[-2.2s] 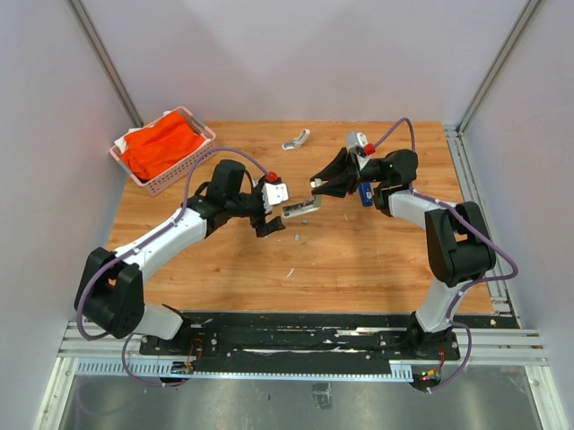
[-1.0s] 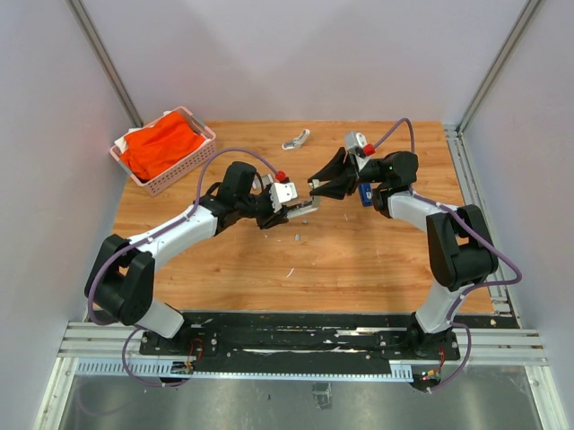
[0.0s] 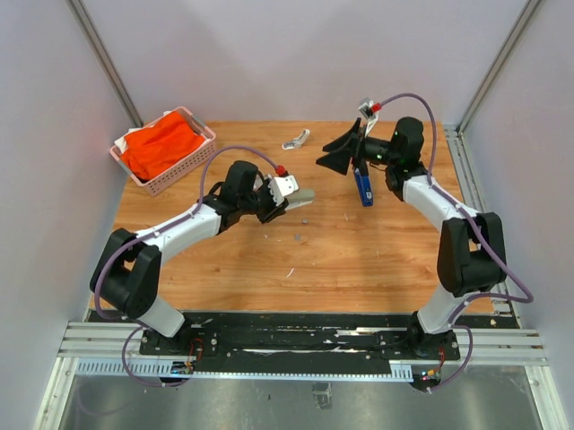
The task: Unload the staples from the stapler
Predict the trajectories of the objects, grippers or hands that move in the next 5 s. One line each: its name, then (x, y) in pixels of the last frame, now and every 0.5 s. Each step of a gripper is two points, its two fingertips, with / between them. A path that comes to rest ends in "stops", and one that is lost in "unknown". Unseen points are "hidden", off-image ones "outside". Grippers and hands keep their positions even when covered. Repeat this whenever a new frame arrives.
beige and white stapler: (297, 200) (297, 200) (297, 204) (296, 210) (298, 207) (300, 202) (304, 195) (310, 186) (311, 175) (311, 165) (306, 161)
robot's left gripper: (282, 203)/(286, 212) (283, 203)/(287, 212) (286, 209)/(290, 217) (287, 214)/(290, 223) (285, 213)/(288, 221) (284, 206)/(288, 215) (282, 202)/(287, 211) (280, 190)/(289, 204) (272, 183)/(288, 205) (273, 161)/(292, 185) (289, 146)/(306, 163)
robot's right gripper: (317, 160)/(322, 148) (304, 192)/(312, 178) (294, 212)/(299, 186) (290, 211)/(296, 185) (297, 201)/(306, 183) (314, 180)/(321, 173) (327, 171)/(332, 169) (330, 160)/(335, 158) (330, 153)/(336, 151) (321, 135)/(326, 133) (312, 132)/(317, 130)

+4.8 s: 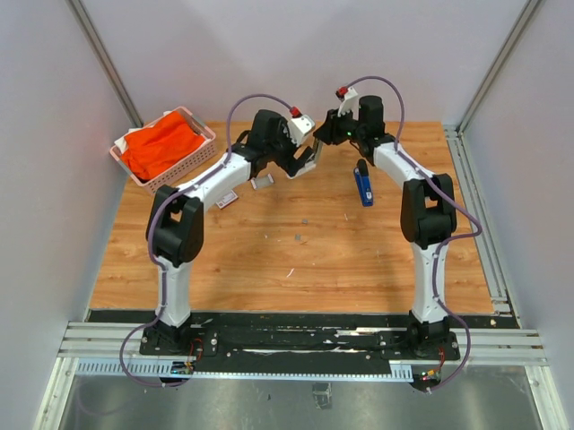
robot's left gripper: (286, 144)/(304, 164) (289, 145)/(305, 161) (286, 152)/(299, 165) (289, 157)/(298, 166) (291, 160)/(297, 166) stops

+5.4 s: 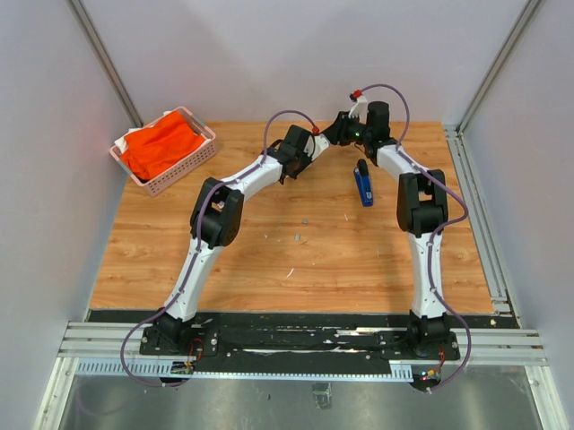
robot's right gripper: (321, 135)/(325, 135) (320, 135)/(326, 135) (316, 129)/(323, 128) (317, 144)/(326, 137) (313, 159)/(320, 146) (306, 158)/(314, 143) (303, 157)/(311, 145) (299, 158)/(307, 149) (298, 153)/(307, 148) (297, 149)/(304, 147) (301, 145)/(305, 146)

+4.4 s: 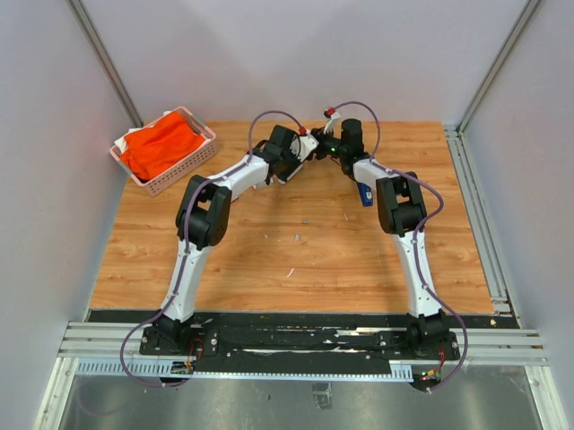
beige and white stapler: (293, 169) hidden hidden hidden (302, 177) (302, 177) (302, 177) hidden hidden hidden hidden
robot's left gripper: (287, 171)/(291, 175) (291, 169)/(294, 173) (291, 171)/(294, 175) (290, 169)/(298, 180) (289, 166)/(299, 182) (287, 165)/(298, 182) stops

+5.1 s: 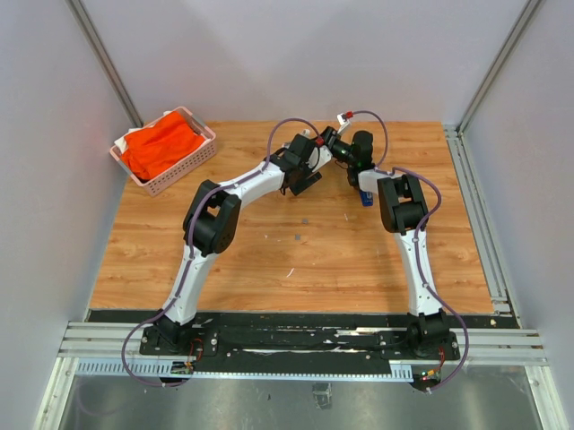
robot's left gripper: (283, 168)/(297, 186) (277, 173)/(290, 192) (275, 172)/(289, 190) (275, 172)/(289, 190) (275, 172)/(289, 190) (271, 169)/(288, 187) (254, 156)/(276, 174) (245, 165)/(267, 183) stops
robot's right gripper: (299, 145)/(304, 148) (301, 141)/(309, 146) (301, 139)/(307, 144) (298, 142)/(303, 146) (297, 144)/(301, 148) (296, 150)/(301, 150) (303, 162)/(311, 151) (313, 188)/(320, 170) (313, 185)/(317, 169) (313, 180)/(313, 176) (313, 187)/(313, 184)

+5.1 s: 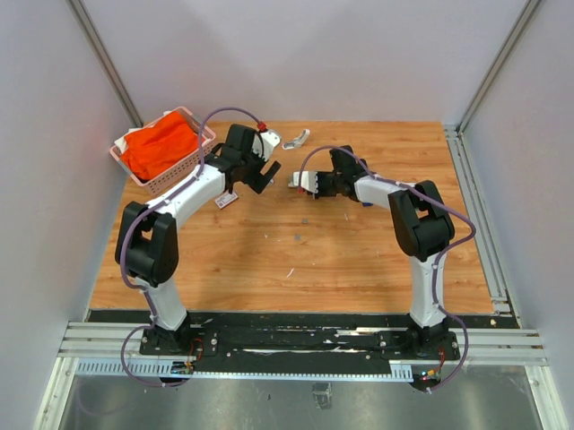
beige and white stapler: (304, 180) (304, 182) (304, 185) (303, 188) (303, 190) (303, 191) (296, 183) (282, 169) (282, 169) (304, 182) (307, 186)
robot's left gripper: (240, 163)/(263, 182) (242, 160)/(265, 179) (270, 141)/(291, 159) (290, 167)/(306, 182) (296, 179)/(310, 191) (307, 183)/(314, 189) (301, 175)/(306, 177) (284, 170)/(288, 172) (280, 170)/(285, 172) (283, 174)/(284, 174) (274, 153)/(285, 162)
robot's right gripper: (314, 189)/(314, 186) (315, 198)/(315, 187) (314, 201)/(314, 196) (316, 200)/(316, 197) (316, 198)/(316, 195) (317, 197)/(316, 195) (317, 195)/(317, 192) (314, 192)/(314, 189) (315, 191)/(315, 189) (319, 190)/(319, 187) (320, 189)/(320, 187)

